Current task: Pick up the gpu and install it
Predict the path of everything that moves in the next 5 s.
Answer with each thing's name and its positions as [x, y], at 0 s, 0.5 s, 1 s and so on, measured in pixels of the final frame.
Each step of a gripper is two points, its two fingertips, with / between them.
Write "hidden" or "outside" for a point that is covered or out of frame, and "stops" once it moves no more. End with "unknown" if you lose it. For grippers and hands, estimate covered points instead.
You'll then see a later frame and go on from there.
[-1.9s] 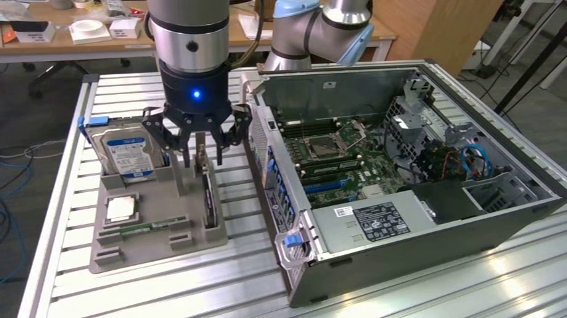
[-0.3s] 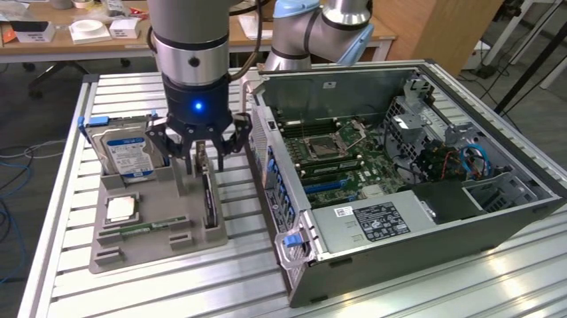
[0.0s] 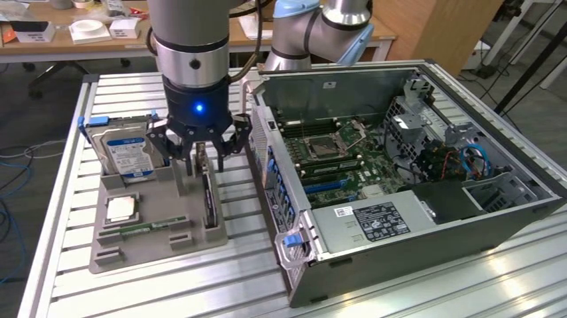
gripper: [219, 170]/[191, 173] [219, 171]/[192, 175] [220, 174]/[192, 178] [220, 177]/[193, 181] [220, 180]/[193, 184] [220, 183]/[194, 187] [220, 186]/[194, 190] stops

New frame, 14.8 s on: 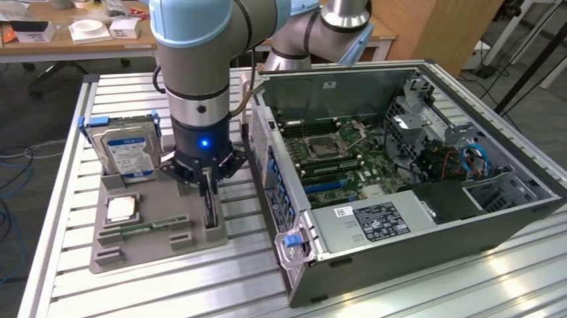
graphics card: [207, 191] [207, 189] [207, 188] [207, 187] [207, 187] [207, 187] [207, 186] [207, 183] [206, 181] [206, 179] [206, 176]
gripper: [213, 192]/[203, 194] [213, 190]/[203, 192] [212, 188]/[203, 190] [212, 188]/[203, 189] [212, 188]/[203, 189] [212, 188]/[203, 189] [212, 186]/[203, 187] [212, 183]/[202, 185] [212, 181]/[202, 182] [211, 179]/[201, 180] [211, 176]/[201, 178]

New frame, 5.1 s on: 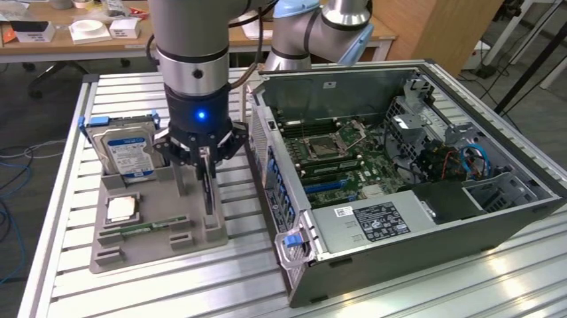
graphics card: [206, 176] [206, 174] [206, 172] [206, 170] [205, 168] [205, 167] [205, 166] [205, 164] [204, 162] stops
gripper: [211, 176]/[201, 177] [211, 173]/[201, 175] [211, 171]/[200, 172] [210, 169]/[200, 170] [210, 167]/[200, 169] [210, 167]/[200, 169] [210, 166]/[200, 167] [210, 164]/[199, 165] [210, 162]/[199, 163] [209, 159]/[199, 161] [209, 157]/[198, 158]

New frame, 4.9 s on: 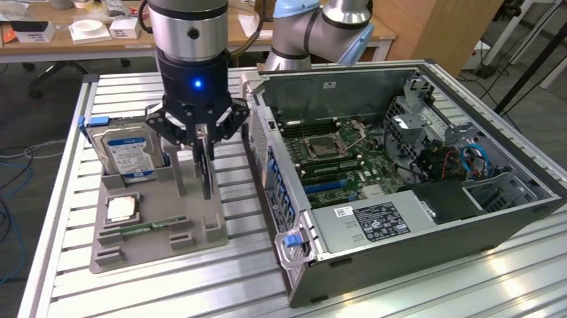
graphics card: [204, 159] [203, 156] [203, 154] [203, 151] [203, 149] [202, 146] [202, 143] [201, 141] [201, 138] [201, 135] [200, 132]
gripper: [209, 157]/[198, 159] [209, 155]/[198, 156] [209, 153]/[198, 154] [208, 150]/[197, 152] [208, 148]/[197, 149] [208, 146]/[197, 147] [208, 143]/[196, 144] [207, 140]/[196, 142] [207, 137]/[195, 139] [207, 135]/[195, 136] [206, 131]/[194, 133]

